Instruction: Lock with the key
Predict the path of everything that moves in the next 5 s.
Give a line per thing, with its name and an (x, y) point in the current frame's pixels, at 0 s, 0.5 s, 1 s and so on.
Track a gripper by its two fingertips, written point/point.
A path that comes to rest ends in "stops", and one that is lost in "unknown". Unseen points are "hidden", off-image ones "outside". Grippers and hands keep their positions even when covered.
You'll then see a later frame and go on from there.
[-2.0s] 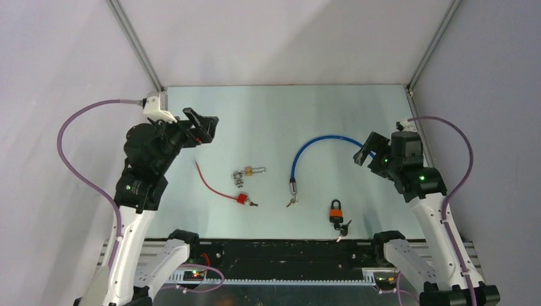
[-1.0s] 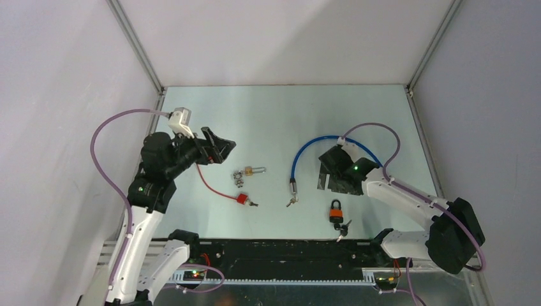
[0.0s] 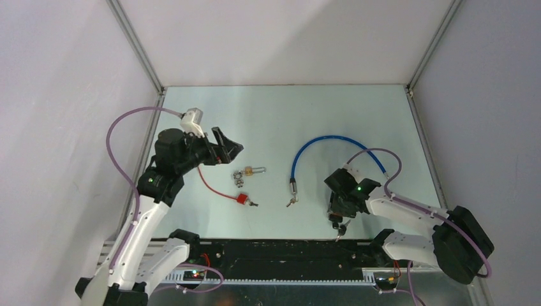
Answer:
orange and black padlock: (336, 211) (328, 161) (317, 143) (317, 142) (314, 143) (311, 142) (300, 139) (301, 150) (298, 161) stops
black-headed keys: (341, 229) (321, 175) (309, 165) (307, 161) (305, 164) hidden (285, 155) (283, 163) (278, 170) stops
robot's left gripper: (222, 147)/(242, 146) (245, 142)/(263, 148) (284, 146)/(301, 159) (296, 139)/(313, 153) (304, 138)/(320, 147) (312, 143)/(315, 145) (300, 139)/(303, 141) (299, 150)/(301, 153) (297, 160)/(299, 162) stops
robot's right gripper: (331, 211)/(341, 213) (321, 159)/(329, 163) (311, 140)/(318, 145) (315, 137)/(320, 144) (312, 139)/(316, 147) (311, 136)/(316, 148) (326, 134)/(340, 140) (310, 162)/(315, 151) (306, 167)/(306, 162) (304, 171)/(304, 165) (302, 172)/(302, 165)

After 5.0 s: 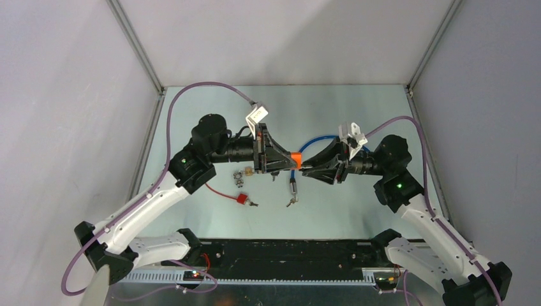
orange and black padlock: (296, 161) (296, 162) (299, 161) (298, 159) (289, 164) (287, 166) (287, 164) (286, 158) (284, 159) (281, 160) (280, 154)
black-headed keys: (275, 172) (276, 172) (276, 167) (280, 159) (272, 166) hidden hidden (266, 167) stops
robot's left gripper: (295, 160)/(297, 163) (295, 160)/(296, 163) (283, 144)/(294, 159) (280, 142)/(288, 167) (291, 155)/(292, 173) (291, 163)/(291, 174) (290, 165)/(290, 170) (288, 159)/(288, 163) (287, 162)/(288, 166) (285, 163)/(285, 166) (284, 157)/(286, 160)
robot's right gripper: (302, 172)/(302, 164) (302, 170)/(302, 170) (305, 165)/(306, 165) (306, 165)/(306, 164) (297, 169)/(297, 169) (295, 172)/(295, 172) (295, 172)/(295, 169) (301, 165)/(304, 154) (299, 158)/(299, 158) (290, 159)/(290, 159) (286, 151)/(286, 151)

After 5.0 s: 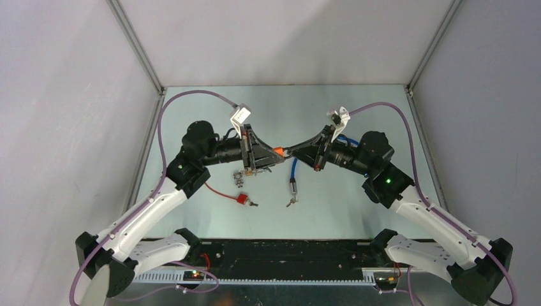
orange and black padlock: (280, 153) (285, 151) (285, 147) (284, 145) (286, 144) (294, 149) (291, 157) (289, 156) (294, 150) (293, 149) (291, 145)
black-headed keys: (263, 167) (270, 163) (270, 160) (270, 160) (271, 160) (280, 161) (278, 170) (276, 168) (277, 161) (275, 160) (268, 156)
robot's left gripper: (284, 157)/(286, 159) (288, 153)/(290, 156) (288, 146)/(290, 147) (288, 146)/(290, 147) (281, 139)/(288, 146) (274, 145)/(278, 165) (282, 160)/(281, 175) (283, 167)/(283, 167) (284, 157)/(285, 158) (284, 158)/(284, 158) (274, 145)/(278, 167)
robot's right gripper: (285, 151)/(285, 151) (292, 151)/(295, 146) (297, 144)/(301, 140) (294, 137)/(294, 136) (295, 137)/(295, 137) (301, 140)/(301, 140) (297, 149)/(297, 149) (293, 148)/(293, 148) (308, 139)/(308, 139) (306, 140)/(306, 140) (305, 136)/(305, 136)

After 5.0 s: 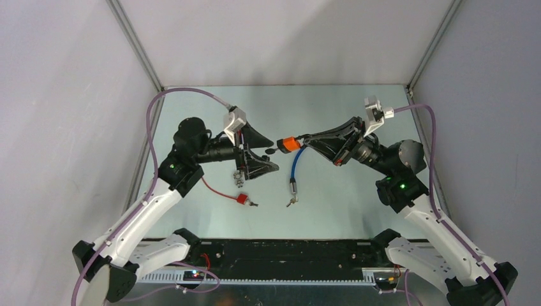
orange and black padlock: (291, 145) (288, 144) (286, 143) (289, 143) (287, 152) (285, 154) (281, 152) (284, 148) (286, 141) (284, 132) (282, 133)
black-headed keys: (268, 156) (265, 156) (263, 156) (264, 160) (264, 166) (261, 171) (259, 171) (261, 166) (263, 162) stops
robot's left gripper: (274, 144)/(279, 166) (279, 136)/(284, 160) (287, 140)/(288, 145) (287, 143)/(288, 146) (287, 153)/(288, 157) (286, 156)/(286, 159) (284, 155)/(285, 158) (282, 151)/(283, 153) (287, 141)/(288, 142) (286, 134)/(287, 135) (283, 135)/(284, 136)
robot's right gripper: (305, 136)/(305, 136) (300, 137)/(300, 137) (297, 135)/(297, 135) (308, 138)/(312, 127) (304, 146)/(306, 137) (298, 150)/(298, 150) (290, 150)/(290, 150) (284, 146)/(284, 146) (297, 140)/(303, 136) (286, 146)/(289, 137) (291, 128)/(294, 121)

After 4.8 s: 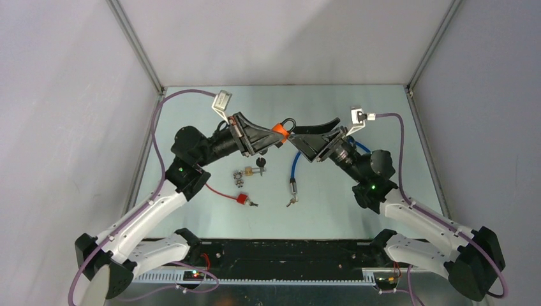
orange and black padlock: (281, 132) (282, 134) (282, 133) (289, 130) (296, 129) (286, 123) (270, 126) (266, 131) (265, 137) hidden hidden
black-headed keys: (261, 160) (263, 161) (265, 158) (274, 152) (275, 166) (251, 143) (246, 135) (248, 136) (252, 140) hidden hidden
robot's left gripper: (283, 135)/(284, 135) (284, 137)/(284, 138) (284, 136)/(285, 139) (286, 149)/(287, 155) (285, 158)/(285, 160) (261, 134)/(263, 133) (247, 129)/(249, 128) (243, 132)/(254, 126) (228, 130)/(247, 122) (212, 137)/(232, 127) (197, 140)/(218, 129)
robot's right gripper: (289, 134)/(293, 126) (287, 123)/(289, 118) (287, 119)/(287, 119) (293, 117)/(293, 117) (301, 116)/(301, 116) (292, 111)/(292, 111) (274, 119)/(274, 119) (268, 126)/(268, 126) (264, 124)/(275, 132) (276, 120)/(290, 129) (244, 155)/(256, 161)

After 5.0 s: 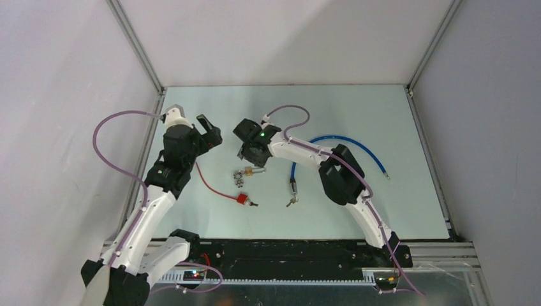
robot's left gripper: (196, 140)/(217, 129) (191, 141)/(214, 130) (189, 142)/(211, 131) (194, 147)/(215, 137) (203, 157)/(224, 147) (229, 157)/(247, 152) (210, 157)/(230, 148) (206, 159)/(226, 149) stops
robot's right gripper: (244, 158)/(256, 164) (249, 162)/(261, 170) (253, 166)/(260, 172) (258, 169)/(258, 169) (263, 162)/(263, 162) (270, 142)/(270, 142) (253, 158)/(262, 163) (259, 164)/(269, 170) (258, 165)/(266, 171) (258, 167)/(265, 172) (264, 163)/(265, 163)

